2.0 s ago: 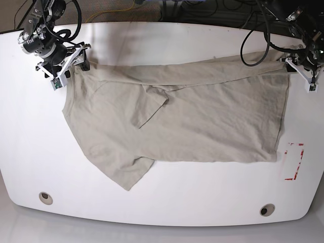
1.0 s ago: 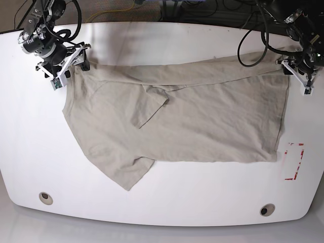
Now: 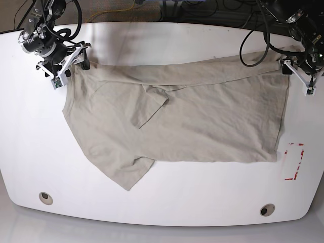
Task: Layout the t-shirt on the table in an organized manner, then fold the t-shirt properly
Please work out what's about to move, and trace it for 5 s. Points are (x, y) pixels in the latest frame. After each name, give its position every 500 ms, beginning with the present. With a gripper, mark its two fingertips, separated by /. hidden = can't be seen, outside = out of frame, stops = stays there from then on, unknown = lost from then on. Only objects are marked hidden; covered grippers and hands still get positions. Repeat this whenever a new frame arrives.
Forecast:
robot's left gripper: (304, 76)/(286, 75) (302, 75)/(287, 75) (295, 75)/(294, 75) (295, 75)/(295, 75) (299, 80)/(299, 80) (302, 80)/(302, 80) (302, 80)/(302, 80) (315, 79)/(294, 78) (309, 69)/(289, 69) (302, 69)/(289, 69) (293, 71)/(291, 71)
robot's right gripper: (87, 71)/(71, 76) (87, 71)/(71, 77) (87, 74)/(70, 79) (86, 77)/(69, 82) (86, 84)/(80, 86) (93, 82)/(88, 83) (99, 84)/(95, 85) (103, 86)/(99, 87) stops

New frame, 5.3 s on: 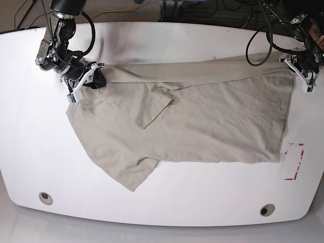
robot's left gripper: (294, 71)/(293, 71) (303, 79)/(302, 79) (305, 81)/(305, 81) (313, 81)/(304, 81) (309, 79)/(307, 79) (315, 73)/(298, 73) (308, 74)/(294, 77) (305, 74)/(297, 76) (302, 74)/(302, 74) (314, 80)/(314, 80) (314, 86)/(313, 86)

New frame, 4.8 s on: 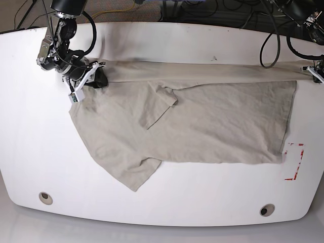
robot's left gripper: (317, 84)/(316, 84) (312, 93)/(311, 93) (309, 106)/(309, 106) (309, 106)/(309, 106) (312, 109)/(312, 109) (314, 117)/(313, 117) outside/(309, 114) outside/(320, 112) (311, 116)/(290, 111) (289, 107)/(288, 106) (277, 106)/(277, 106)
robot's right gripper: (104, 85)/(100, 86) (104, 85)/(100, 86) (104, 85)/(100, 86) (104, 85)/(100, 86) (104, 85)/(100, 86) (104, 85)/(101, 86) (104, 85)/(101, 86) (104, 85)/(101, 86) (98, 95)/(93, 97) (98, 95)/(93, 97) (101, 89)/(96, 91)

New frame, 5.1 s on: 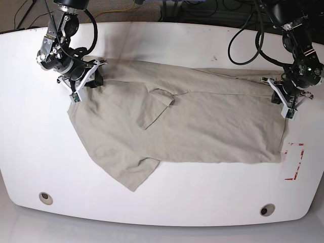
beige t-shirt: (179, 115) (179, 115) (179, 115) (179, 115) (179, 115) (179, 115) (179, 115) (179, 115) (179, 115) (179, 112) (176, 100)
robot's left gripper: (274, 105)/(274, 105) (272, 105)/(270, 105) (292, 101)/(280, 98) (291, 95)/(279, 91) (305, 91)/(293, 89) (309, 90)/(289, 87) (308, 83)/(289, 83) (299, 86)/(280, 85) (290, 85)/(288, 85) (288, 81)/(288, 81) (289, 66)/(288, 66)
robot's right gripper: (101, 87)/(97, 88) (98, 90)/(90, 92) (81, 76)/(64, 79) (81, 70)/(66, 71) (81, 72)/(78, 72) (84, 72)/(81, 72) (84, 72)/(81, 72) (84, 72)/(81, 72) (84, 72)/(81, 72) (82, 71)/(78, 71) (75, 62)/(71, 62)

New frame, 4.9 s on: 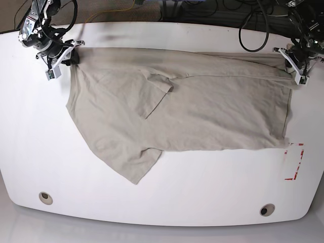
beige t-shirt: (178, 103) (170, 91) (166, 89) stops
robot's left gripper: (289, 68)/(289, 68) (283, 61)/(282, 61) (280, 60)/(279, 60) (288, 57)/(274, 53) (294, 62)/(271, 55) (307, 65)/(284, 59) (316, 106)/(292, 101) (307, 144)/(284, 138) (299, 152)/(277, 148) (299, 149)/(277, 146) (291, 146)/(270, 142)
robot's right gripper: (75, 63)/(72, 64) (63, 51)/(59, 51) (61, 49)/(57, 49) (66, 48)/(51, 50) (64, 55)/(48, 58) (57, 67)/(41, 70) (60, 100)/(43, 103) (66, 132)/(51, 132) (81, 137)/(68, 136) (88, 138)/(75, 136) (95, 139)/(85, 138)

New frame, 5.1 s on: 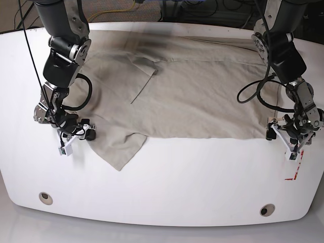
beige t-shirt: (167, 89) (167, 89) (167, 89) (167, 89) (169, 93) (170, 92) (170, 86) (171, 76) (172, 74) stops
robot's left gripper: (290, 144)/(269, 140) (282, 145)/(262, 143) (273, 140)/(254, 138) (264, 138)/(263, 138) (269, 142)/(269, 142) (278, 142)/(277, 142) (282, 130)/(281, 130) (281, 114)/(281, 114) (284, 105)/(280, 104) (298, 114)/(276, 107) (308, 124)/(285, 117)
robot's right gripper: (93, 138)/(87, 137) (93, 137)/(92, 137) (94, 137)/(92, 137) (94, 137)/(92, 137) (84, 141)/(83, 141) (73, 137)/(72, 137) (66, 126)/(64, 127) (64, 104)/(62, 105) (77, 88)/(58, 92) (85, 102)/(60, 108) (114, 112)/(92, 116)

